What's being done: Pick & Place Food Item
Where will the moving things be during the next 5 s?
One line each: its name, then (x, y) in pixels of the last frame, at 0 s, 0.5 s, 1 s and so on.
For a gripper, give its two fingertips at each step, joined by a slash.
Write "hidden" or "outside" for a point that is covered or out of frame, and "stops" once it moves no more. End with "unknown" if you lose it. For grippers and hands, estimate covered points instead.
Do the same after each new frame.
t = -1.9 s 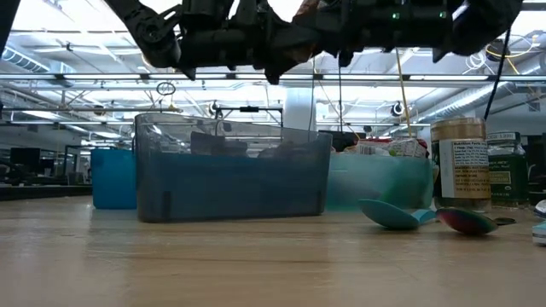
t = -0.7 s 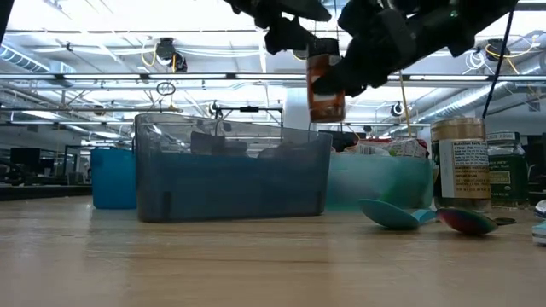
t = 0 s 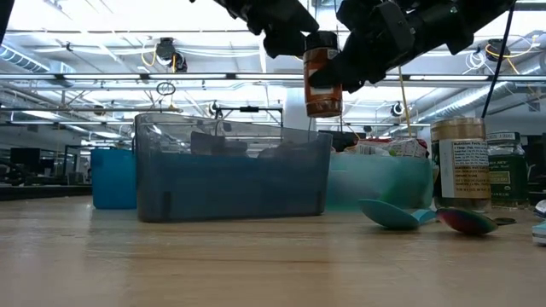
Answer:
red spice jar with black lid: (322, 74) (323, 76) (323, 78) (321, 76) (298, 63) (226, 99) (173, 156) (180, 170) (185, 171) stops
robot's left gripper: (318, 53)/(315, 29) (327, 73)/(331, 56) (325, 61)/(328, 44) (325, 63)/(328, 49) (295, 42)/(295, 31) (210, 78)/(216, 73) (161, 122)/(169, 118) (167, 144)/(177, 142) (177, 155)/(192, 152) (183, 146)/(197, 142) (198, 86)/(207, 78)
robot's right gripper: (308, 82)/(306, 87) (308, 82)/(306, 87) (309, 85)/(308, 90) (310, 86)/(308, 91) (327, 59)/(321, 75) (355, 36)/(346, 58) (352, 33)/(344, 55) (352, 34)/(344, 56) (352, 35)/(344, 57) (355, 39)/(347, 60) (375, 59)/(378, 72)

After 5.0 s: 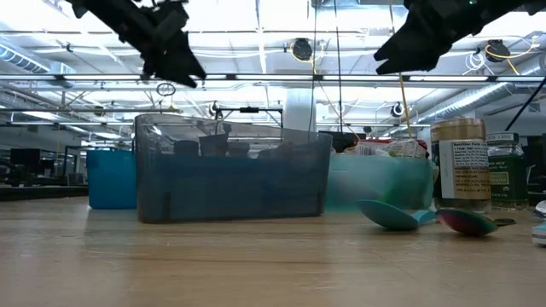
spice jar with gold lid: (461, 166) (461, 166) (461, 166) (461, 166) (461, 166) (461, 166) (460, 166) (457, 166) (451, 164) (446, 163) (443, 162)
green-labelled herb jar: (506, 171) (506, 171) (506, 171) (506, 171) (506, 171) (503, 171) (490, 172) (475, 172) stops
robot's left gripper: (198, 86)/(207, 78) (203, 90)/(213, 83) (197, 102)/(208, 93) (201, 101)/(212, 87) stops
robot's right gripper: (375, 59)/(378, 72) (366, 46)/(376, 54) outside outside/(383, 7) (517, 54)/(472, 83) (524, 143)/(501, 149) (490, 197)/(479, 197) (475, 197)/(459, 196) (469, 173)/(449, 178) (464, 154)/(444, 165) (464, 144)/(438, 160)

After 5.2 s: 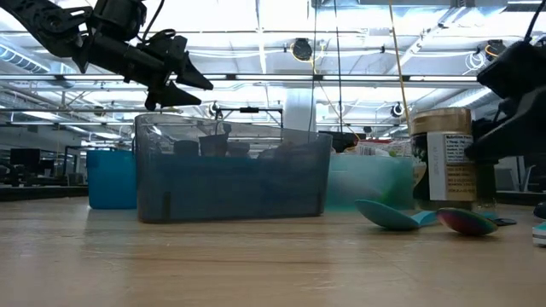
spice jar with gold lid: (443, 162) (438, 144) (432, 125) (418, 108) (368, 91) (318, 74) (315, 77) (313, 80) (311, 82) (311, 77) (310, 60)
robot's left gripper: (202, 100)/(213, 86) (202, 100)/(213, 86) (202, 100)/(213, 86) (203, 100)/(213, 85) (239, 40)/(240, 14) (298, 42)/(297, 18) (309, 49)/(305, 32) (310, 46)/(310, 21) (307, 49)/(314, 18) (304, 52)/(314, 28) (310, 45)/(314, 11)
robot's right gripper: (461, 155)/(433, 162) (446, 178)/(424, 181) (435, 173)/(414, 172) (415, 91)/(395, 101) (343, 84)/(336, 94) (312, 82)/(309, 92) (311, 97)/(307, 103) (307, 92)/(304, 99) (304, 87)/(302, 95) (305, 80)/(302, 89) (302, 67)/(299, 77)

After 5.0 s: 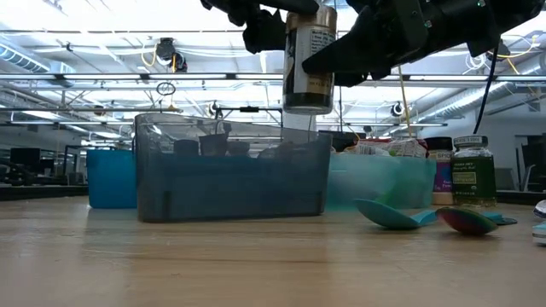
spice jar with gold lid: (310, 60) (312, 69) (276, 47) (198, 80) (158, 136) (154, 162) (156, 169) stops
robot's left gripper: (310, 45)/(314, 11) (312, 47)/(316, 24) (287, 6)/outside (190, 58)/(202, 46) (141, 125)/(157, 118) (142, 139)/(159, 134) (148, 147)/(170, 143) (155, 125)/(173, 116) (155, 94)/(171, 76) (159, 84)/(173, 66) (159, 83)/(173, 68)
robot's right gripper: (302, 67)/(299, 77) (301, 66)/(298, 77) (308, 55)/(305, 71) (345, 24)/(336, 50) (348, 17)/(338, 45) (348, 18)/(338, 45) (349, 20)/(339, 46) (370, 29)/(356, 52) (407, 91)/(412, 95) (475, 131)/(492, 135) (475, 168)/(496, 169)

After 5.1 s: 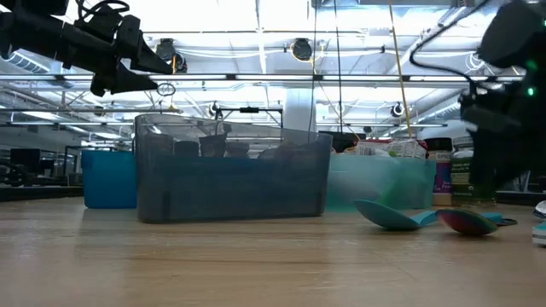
green-labelled herb jar: (472, 172) (450, 171) (440, 171) (430, 172) (426, 172) stops
purple-labelled spice jar: (438, 171) (435, 171) hidden (441, 171) (442, 171) (442, 171) (442, 171) (465, 183) (482, 191) stops
robot's right gripper: (473, 180)/(494, 181) (466, 216)/(486, 221) (449, 203)/(456, 204) (451, 204)/(456, 205) (432, 172)/(433, 174) (418, 97)/(418, 98) (426, 126)/(438, 125) (425, 144)/(440, 143) (436, 148)/(446, 145) (483, 163)/(468, 160) (492, 191)/(472, 184)

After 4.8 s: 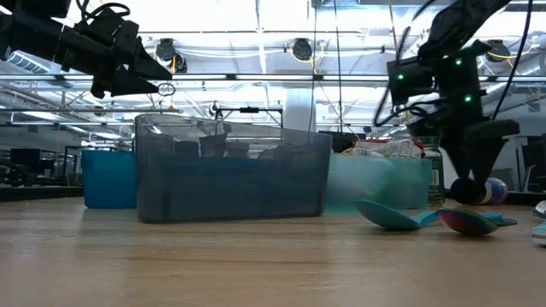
green-labelled herb jar: (425, 172) (424, 172) (424, 172) (423, 172) (423, 172) (423, 172) (423, 172) (421, 172) (405, 134) (367, 104) (324, 79)
robot's left gripper: (160, 87)/(172, 74) (160, 88)/(172, 76) (159, 89)/(172, 77) (159, 90)/(172, 77) (159, 90)/(172, 77) (159, 90)/(172, 77) (159, 90)/(172, 77) (159, 90)/(172, 78) (156, 90)/(170, 77) (200, 47)/(209, 26) (307, 25)/outside
robot's right gripper: (494, 183)/(475, 177) (489, 190)/(473, 182) (492, 163)/(484, 157) (467, 147)/(467, 145) (448, 137)/(450, 139) (428, 137)/(431, 140) (419, 161)/(422, 164) (423, 173)/(429, 174) (409, 144)/(415, 143) (361, 61)/(361, 69) (320, 64)/(317, 74)

